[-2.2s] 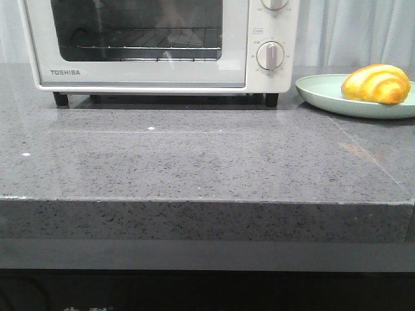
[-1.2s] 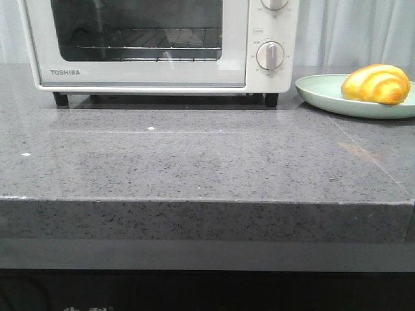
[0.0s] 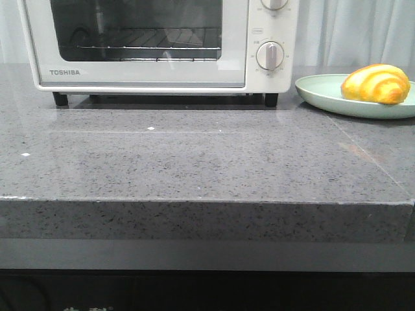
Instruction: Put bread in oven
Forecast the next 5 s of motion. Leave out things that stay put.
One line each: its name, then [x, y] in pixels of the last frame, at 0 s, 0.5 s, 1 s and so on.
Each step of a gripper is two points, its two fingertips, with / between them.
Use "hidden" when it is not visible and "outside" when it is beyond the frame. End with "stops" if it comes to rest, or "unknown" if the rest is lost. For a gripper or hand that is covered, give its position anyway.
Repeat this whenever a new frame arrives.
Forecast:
toaster oven door: [137, 41] [137, 41] [137, 41] [137, 42] [133, 64] [126, 113] stops
yellow croissant: [377, 85] [377, 85] [377, 85] [377, 85] [377, 85] [377, 85] [377, 85] [377, 85] [377, 85] [380, 75] [387, 49]
robot's right gripper: outside outside outside outside outside outside outside outside outside [381, 49]/outside [385, 62]/[405, 72]

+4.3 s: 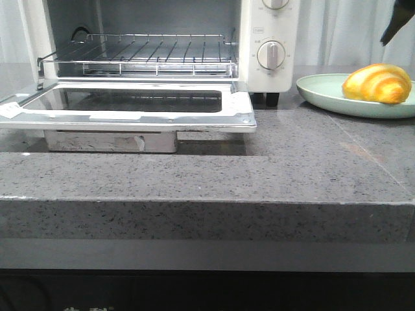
yellow croissant: [377, 85] [385, 59] [392, 33] [340, 21] [244, 19] [180, 22] [170, 36] [165, 42] stops
robot's right gripper: [392, 35]/outside [379, 61]/[411, 77] [393, 38]/[409, 47] outside outside outside/[193, 6] outside/[194, 11] outside/[191, 16] outside outside outside

